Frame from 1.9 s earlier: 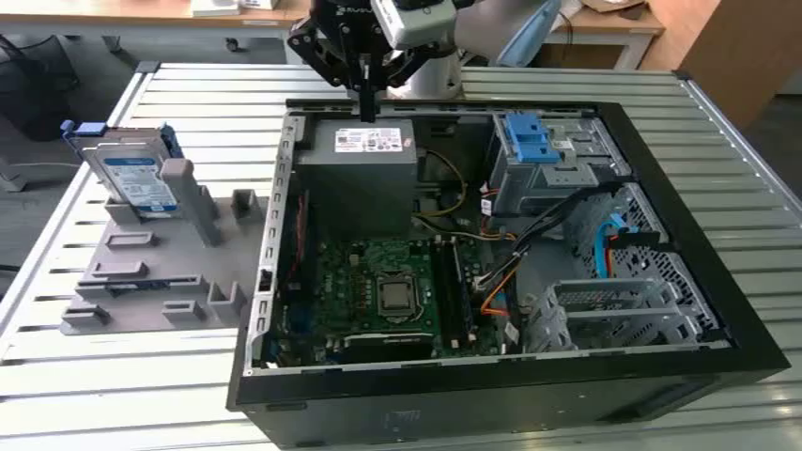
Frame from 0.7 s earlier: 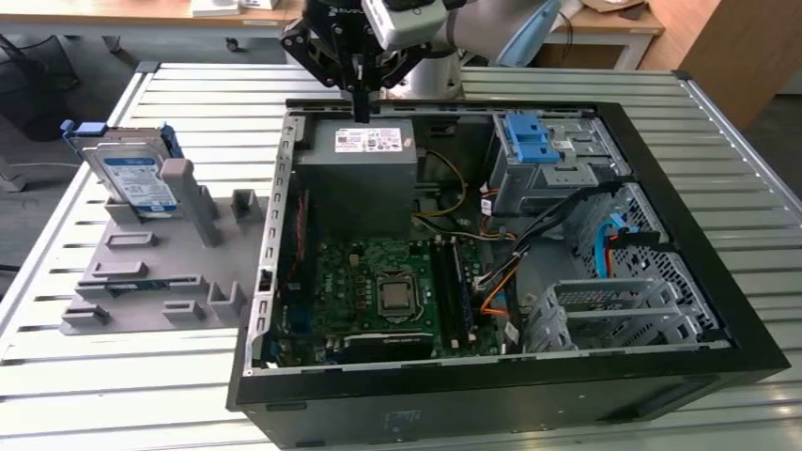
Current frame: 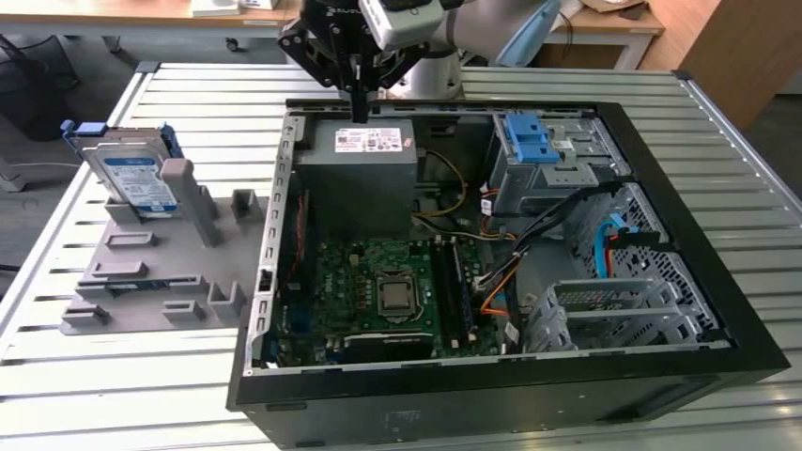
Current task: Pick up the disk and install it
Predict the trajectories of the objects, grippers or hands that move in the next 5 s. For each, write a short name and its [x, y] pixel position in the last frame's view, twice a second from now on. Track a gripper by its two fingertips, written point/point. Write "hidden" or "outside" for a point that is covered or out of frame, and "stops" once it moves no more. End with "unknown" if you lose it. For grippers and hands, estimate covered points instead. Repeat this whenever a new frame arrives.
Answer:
gripper: [363, 119]/[362, 119] [361, 119]/[361, 119] [360, 119]/[360, 119] [358, 119]/[358, 119] [355, 119]/[354, 119] [352, 119]/[351, 119] [349, 120]/[349, 120] [347, 120]/[347, 120] stops

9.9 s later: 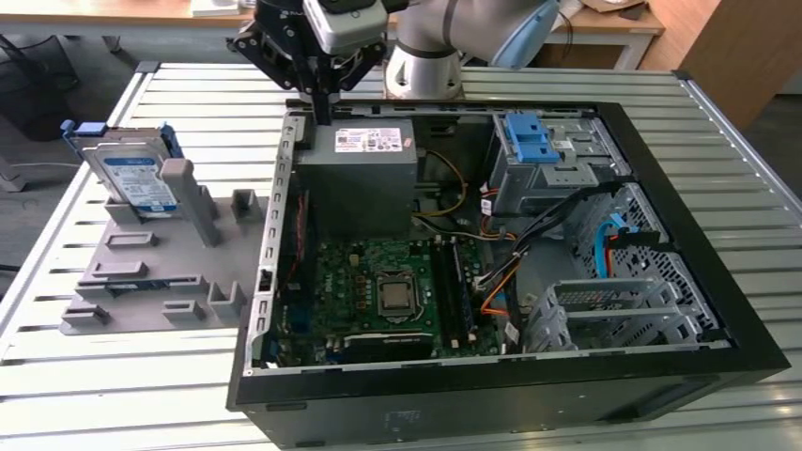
gripper: [328, 121]/[327, 121] [326, 121]/[326, 121] [325, 120]/[324, 120] [323, 120]/[322, 120] [320, 119]/[319, 119] [312, 119]/[312, 118] [307, 117]/[306, 117] [302, 117]/[302, 117] [296, 117]/[296, 117] [292, 116]/[291, 116] [288, 115]/[287, 114]

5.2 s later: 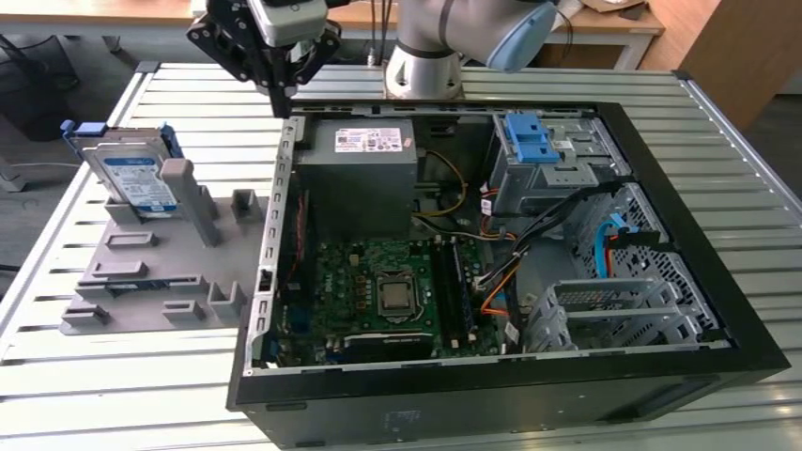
gripper: [287, 114]/[286, 114] [283, 114]/[282, 114] [279, 114]/[279, 114] [275, 114]/[275, 113] [272, 113]/[271, 113] [269, 113]/[268, 113] [265, 113]/[264, 113] [261, 113]/[261, 113] [258, 113]/[257, 113] [255, 113]/[254, 112] [251, 112]/[250, 112]

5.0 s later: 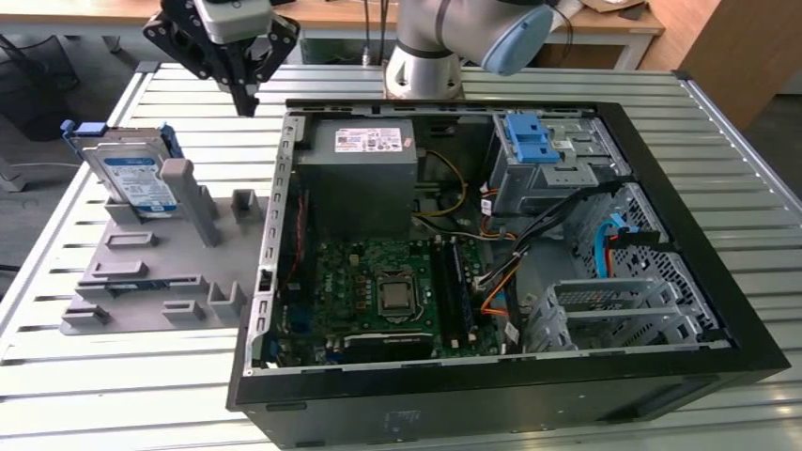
gripper: [251, 112]/[250, 112] [247, 112]/[247, 112] [244, 111]/[243, 111] [239, 110]/[238, 110] [235, 109]/[234, 109] [230, 107]/[230, 107] [225, 106]/[225, 106] [220, 105]/[219, 105] [215, 103]/[214, 103] [210, 102]/[209, 102] [205, 101]/[204, 101]

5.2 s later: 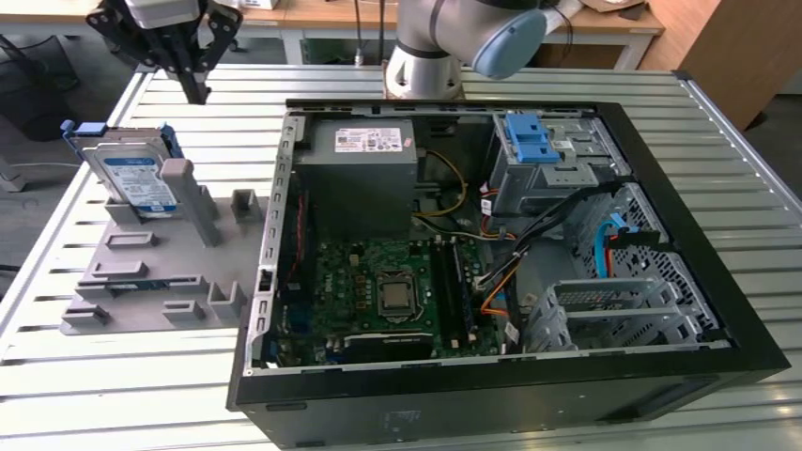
gripper: [202, 100]/[202, 100] [196, 100]/[195, 100] [188, 99]/[188, 99] [182, 99]/[181, 98] [175, 98]/[175, 98] [168, 98]/[168, 98] [161, 97]/[160, 97] [154, 97]/[154, 97] [148, 98]/[147, 98] [142, 99]/[141, 99] [136, 101]/[136, 101]

